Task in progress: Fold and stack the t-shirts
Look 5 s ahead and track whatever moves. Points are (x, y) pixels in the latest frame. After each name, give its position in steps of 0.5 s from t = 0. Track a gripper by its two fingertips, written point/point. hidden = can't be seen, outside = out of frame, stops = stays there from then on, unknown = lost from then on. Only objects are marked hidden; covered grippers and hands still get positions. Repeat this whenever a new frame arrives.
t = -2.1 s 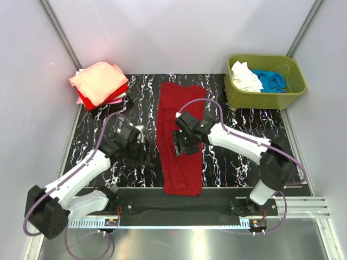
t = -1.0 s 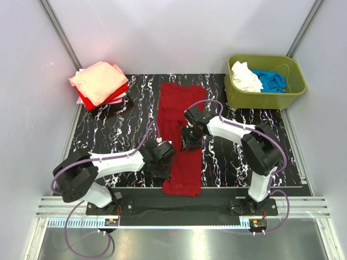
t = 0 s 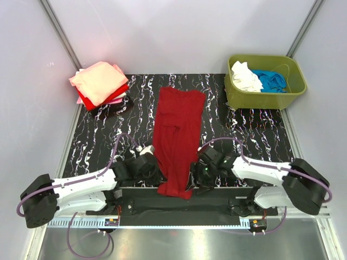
dark red t-shirt: (177, 139) (178, 134) (178, 130) (178, 126) stops
left gripper: (165, 181)/(162, 183) (166, 167)/(162, 169) (166, 153)/(163, 154) (165, 138)/(162, 140) (163, 121)/(157, 124) (161, 104)/(152, 107) (162, 122)/(153, 125) (165, 146)/(156, 149) stops
right gripper: (186, 190)/(196, 193) (188, 172)/(195, 174) (190, 154)/(195, 155) (191, 136)/(195, 138) (195, 121)/(201, 122) (198, 105)/(207, 107) (188, 120)/(197, 122) (174, 140)/(183, 141) (169, 127)/(178, 128) (183, 118)/(192, 119) (177, 132)/(186, 132)

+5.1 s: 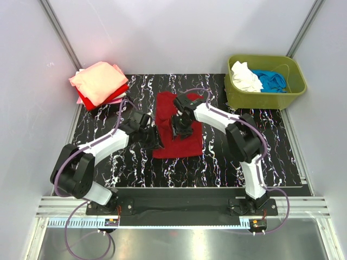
dark red t-shirt: (178, 125) (178, 125) (178, 125) (178, 125) (178, 125) (179, 126) (179, 127) (180, 133) (181, 140) (179, 139) (178, 136)
left gripper: (163, 147)/(155, 149) (162, 151)/(153, 153) (160, 150)/(152, 152) (160, 148)/(151, 150) (162, 147)/(153, 150) (162, 152)/(151, 156) (163, 152)/(153, 156) (165, 159)/(160, 161) (163, 159)/(160, 161) (156, 146)/(153, 148) (157, 128)/(154, 129)
right gripper: (173, 139)/(182, 138) (176, 120)/(185, 120) (197, 123)/(206, 124) (192, 137)/(201, 137) (193, 144)/(202, 145) (196, 148)/(206, 148) (201, 153)/(206, 152) (204, 158)/(208, 158) (206, 156)/(209, 156) (205, 141)/(208, 142) (205, 124)/(209, 125)

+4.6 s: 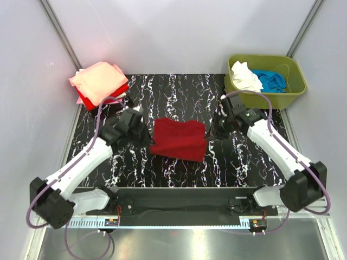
dark red t-shirt: (178, 139) (179, 135) (180, 133) (179, 130) (177, 128) (178, 127) (179, 128) stops
left gripper: (155, 144)/(151, 145) (157, 125)/(155, 127) (163, 114)/(160, 116) (166, 110)/(162, 111) (163, 105)/(155, 108) (164, 110)/(150, 116) (173, 133)/(160, 138) (173, 131)/(164, 135) (172, 128)/(165, 130) (173, 138)/(162, 141) (166, 136)/(154, 142)
right gripper: (205, 138)/(208, 139) (206, 122)/(209, 123) (209, 118)/(212, 119) (208, 117)/(212, 119) (201, 114)/(209, 117) (186, 117)/(195, 118) (175, 138)/(182, 137) (180, 138)/(187, 139) (189, 135)/(196, 137) (200, 139)/(208, 141) (201, 147)/(210, 150)

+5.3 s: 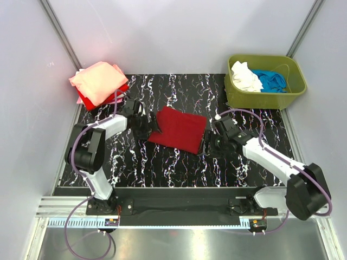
dark red t-shirt: (179, 129) (182, 131) (184, 132) (184, 132) (184, 129) (181, 124) (151, 92) (143, 81) (132, 71) (125, 63) (111, 58)
left gripper: (161, 132)/(148, 139) (164, 139)/(152, 145) (167, 144)/(155, 150) (166, 125)/(154, 132) (166, 120)/(159, 124) (164, 113)/(161, 115) (146, 78)/(143, 80) (139, 66)/(136, 68) (127, 55)/(124, 58) (117, 47)/(114, 50) (101, 43)/(98, 46)
right gripper: (198, 154)/(209, 157) (196, 155)/(207, 159) (195, 156)/(205, 161) (194, 162)/(205, 165) (193, 163)/(204, 165) (192, 163)/(203, 166) stops

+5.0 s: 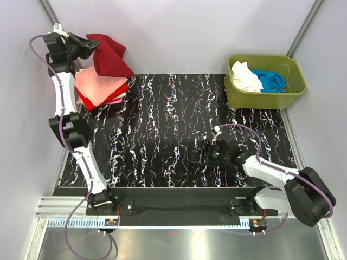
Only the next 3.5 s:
dark red t-shirt: (110, 57) (103, 65) (105, 74) (103, 79) (101, 80) stops
left gripper: (100, 42)/(97, 45) (89, 52)/(86, 55) (88, 65)/(85, 67) (82, 76)/(78, 79) (83, 79)/(77, 84) (86, 82)/(77, 90) (96, 89)/(84, 99) (130, 138)/(119, 145)
right gripper: (191, 161)/(202, 164) (191, 161)/(202, 164) (191, 161)/(202, 164) (191, 161)/(202, 164) (191, 161)/(202, 164) (191, 159)/(202, 163) (193, 149)/(204, 155) (198, 122)/(208, 130)

